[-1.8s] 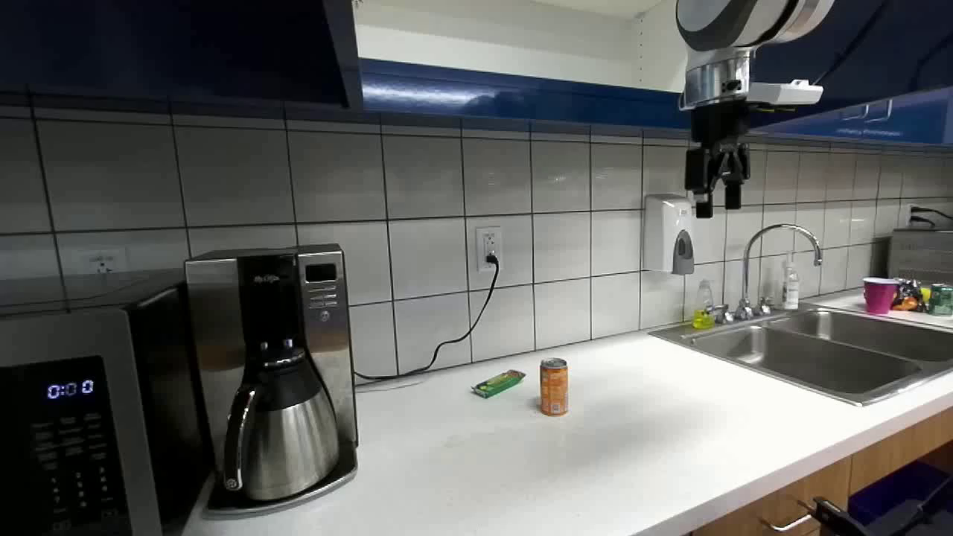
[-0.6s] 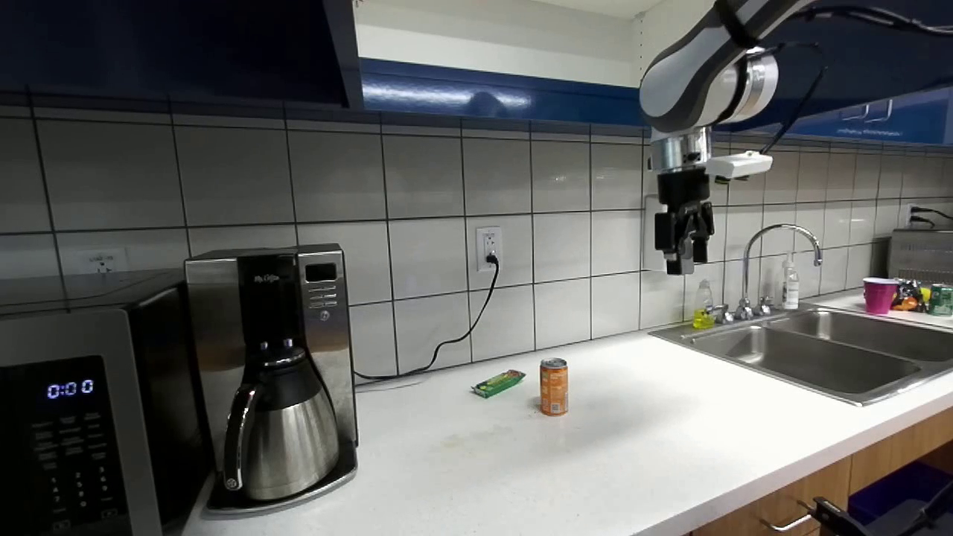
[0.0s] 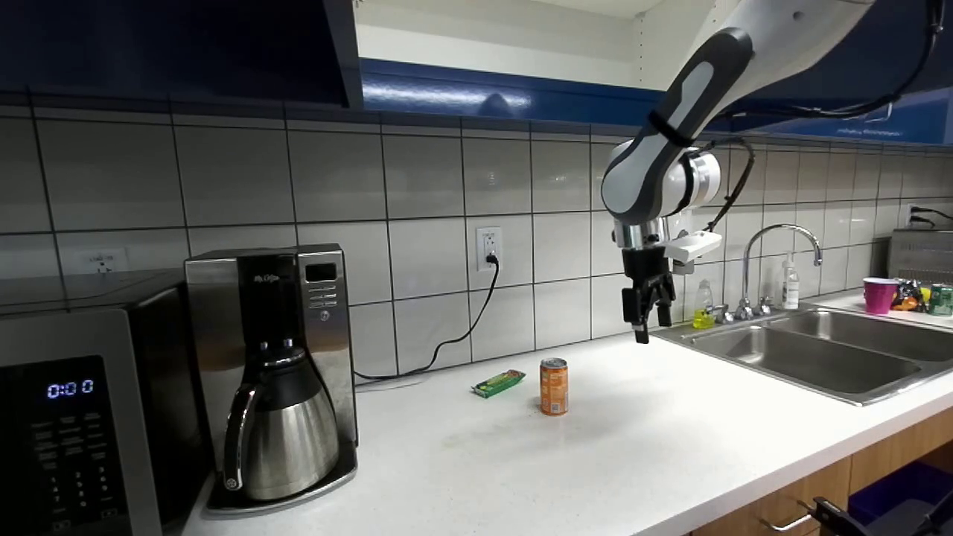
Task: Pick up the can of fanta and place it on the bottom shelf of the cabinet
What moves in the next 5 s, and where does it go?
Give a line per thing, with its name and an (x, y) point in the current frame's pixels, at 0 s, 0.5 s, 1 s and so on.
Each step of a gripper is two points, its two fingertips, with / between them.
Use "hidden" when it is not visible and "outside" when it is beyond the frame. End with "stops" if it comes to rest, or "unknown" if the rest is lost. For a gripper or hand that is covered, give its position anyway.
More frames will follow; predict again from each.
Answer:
orange Fanta can: (554, 387) (554, 387) (554, 387) (554, 387) (554, 387) (554, 387) (554, 387) (554, 387) (556, 386) (570, 372) (597, 341)
gripper: (664, 326)/(646, 342) (635, 358)/(619, 377) (611, 381)/(594, 401) (592, 379)/(572, 400) (584, 381)/(561, 400) (575, 378)/(551, 397) (571, 374)/(546, 392) (569, 374)/(543, 392) (561, 379)/(543, 391) (577, 370)/(559, 381) (608, 336)/(590, 347)

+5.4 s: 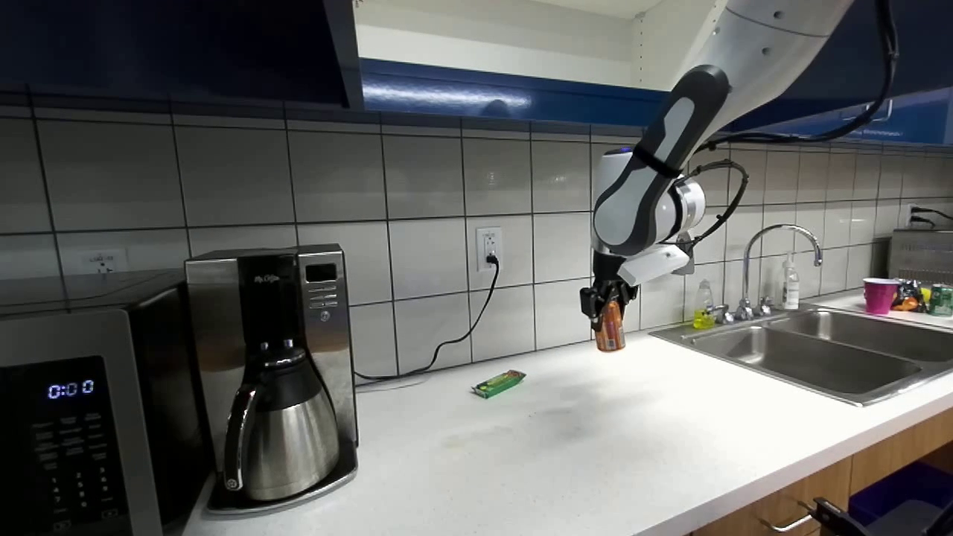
orange Fanta can: (608, 323) (615, 285) (626, 230) (641, 150) (644, 71) (631, 34) (615, 23) (605, 31) (597, 45) (590, 60) (588, 63)
gripper: (616, 318)/(598, 329) (622, 290)/(602, 300) (634, 237)/(611, 244) (652, 153)/(627, 159) (657, 67)/(630, 72) (645, 30)/(617, 33) (629, 17)/(601, 20) (615, 32)/(588, 35) (606, 58)/(580, 60) (604, 65)/(575, 68) (614, 56)/(576, 59)

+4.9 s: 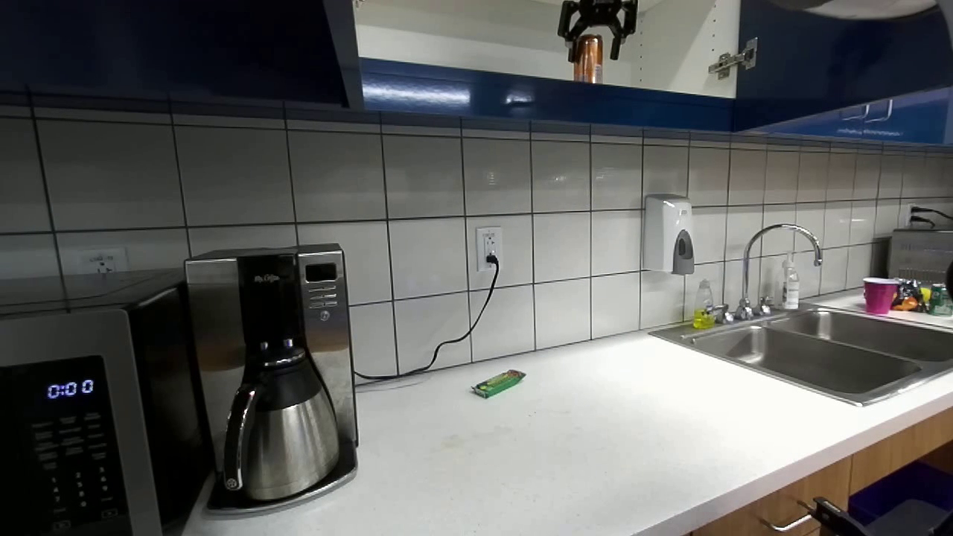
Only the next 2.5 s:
gripper: (613, 58)/(575, 61) (622, 47)/(582, 50) (640, 29)/(600, 31) (663, 24)/(622, 24) (670, 76)/(630, 78) (671, 172)/(635, 179)

